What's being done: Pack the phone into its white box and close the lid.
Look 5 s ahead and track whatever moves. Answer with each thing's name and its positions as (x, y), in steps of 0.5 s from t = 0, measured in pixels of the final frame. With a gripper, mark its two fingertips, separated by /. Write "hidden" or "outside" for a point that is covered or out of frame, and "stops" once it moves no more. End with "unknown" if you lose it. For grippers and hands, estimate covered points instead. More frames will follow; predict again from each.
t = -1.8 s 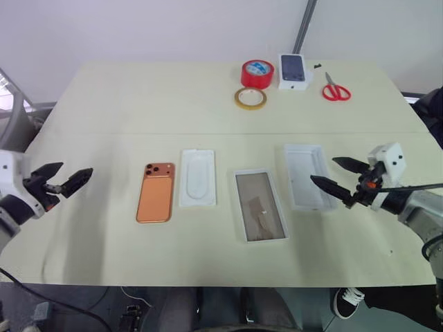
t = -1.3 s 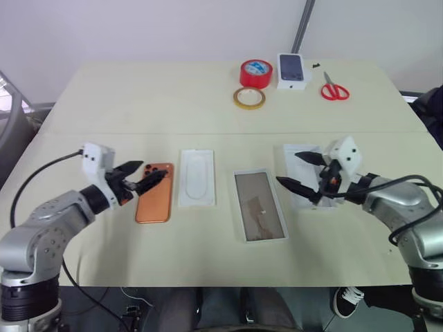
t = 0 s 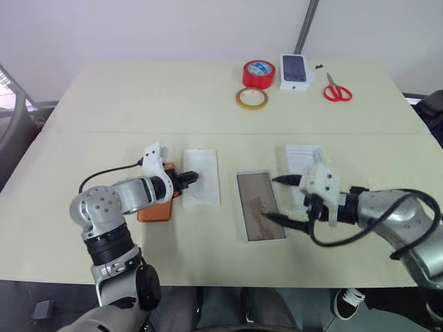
white insert tray: (201, 178) (208, 172) (199, 154) (208, 151) (224, 162) (234, 171) (234, 173) (235, 174) stops
white box base with brown interior: (260, 205) (262, 205) (253, 187) (245, 178) (243, 177) (241, 177) stops
left gripper: (199, 175)/(195, 178) (196, 170)/(194, 175) (187, 153)/(185, 157) (196, 150)/(194, 155) (214, 158)/(212, 162) (230, 156)/(222, 163) (193, 153)/(172, 149) (184, 168)/(163, 155) (185, 186)/(167, 166) (171, 190)/(156, 177) (151, 189)/(140, 194)
right gripper: (262, 213)/(271, 179) (263, 243)/(265, 228) (250, 223)/(252, 218) (250, 205)/(253, 189) (261, 196)/(266, 177) (266, 187)/(272, 169) (245, 171)/(245, 158) (237, 169)/(236, 160) (233, 171)/(233, 166) (220, 177)/(220, 173) (198, 192)/(198, 188)

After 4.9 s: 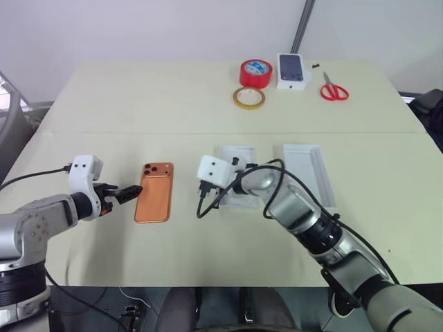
orange phone: (156, 192) (163, 191) (175, 189) (176, 189) (176, 190) (183, 180) (209, 162) (242, 171) (244, 172) stops
left gripper: (143, 187)/(134, 192) (171, 193)/(156, 198) (192, 198)/(174, 202) (189, 188)/(173, 197) (178, 188)/(171, 196) (182, 179)/(178, 185) (209, 161)/(205, 166) (244, 166)/(238, 171) (244, 161)/(233, 167) (211, 161)/(206, 166) (220, 172)/(218, 175)
right gripper: (200, 188)/(201, 185) (194, 198)/(194, 194) (192, 201)/(192, 197) (190, 201)/(190, 197) (191, 201)/(191, 197) (203, 194)/(203, 190) (253, 169)/(254, 167) (277, 171)/(278, 169) (278, 170)/(279, 168) (275, 169)/(276, 166) (261, 181)/(262, 178)

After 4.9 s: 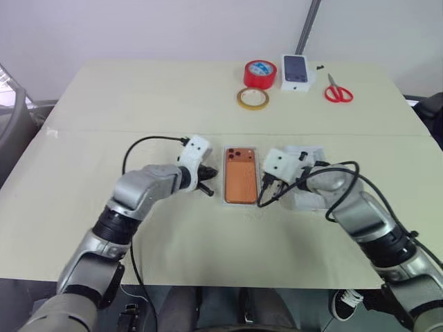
orange phone: (243, 176) (258, 181) (290, 195) (303, 202) (301, 201) stops
white box base with brown interior: (243, 177) (258, 183) (290, 196) (304, 203) (301, 202) stops
white box lid with orange phone picture: (309, 177) (317, 180) (334, 183) (342, 182) (338, 181) (334, 181) (334, 177) (266, 157) (265, 185) (278, 192) (290, 194)
left gripper: (217, 172)/(215, 174) (238, 177)/(236, 180) (268, 190)/(266, 193) (271, 200)/(269, 203) (247, 204)/(245, 207) (222, 207)/(221, 210) (215, 207)/(214, 210) (199, 185)/(198, 187) (235, 176)/(234, 179) (254, 175)/(253, 178) (260, 179)/(259, 182)
right gripper: (262, 180)/(263, 176) (273, 190)/(273, 187) (303, 203)/(303, 200) (316, 206)/(320, 201) (317, 199)/(328, 192) (318, 193)/(337, 183) (319, 183)/(325, 179) (257, 159)/(261, 163) (257, 175)/(262, 179) (288, 176)/(291, 177) (317, 181)/(319, 178)

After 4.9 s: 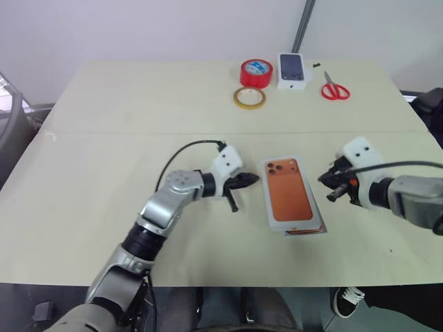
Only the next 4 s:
white box lid with orange phone picture: (290, 194) (291, 195) (298, 197) (305, 199) (302, 200) (302, 200) (302, 201) stops
left gripper: (259, 176)/(258, 179) (264, 188)/(263, 191) (273, 196)/(272, 199) (282, 201)/(280, 204) (279, 202)/(278, 205) (275, 200)/(273, 203) (292, 184)/(291, 187) (247, 159)/(246, 162) (194, 144)/(192, 147)
right gripper: (318, 180)/(320, 177) (312, 186)/(313, 183) (317, 193)/(319, 190) (324, 199)/(325, 195) (323, 201)/(325, 198) (326, 207)/(327, 204) (321, 225)/(323, 223) (321, 193)/(322, 191) (318, 168)/(320, 166)

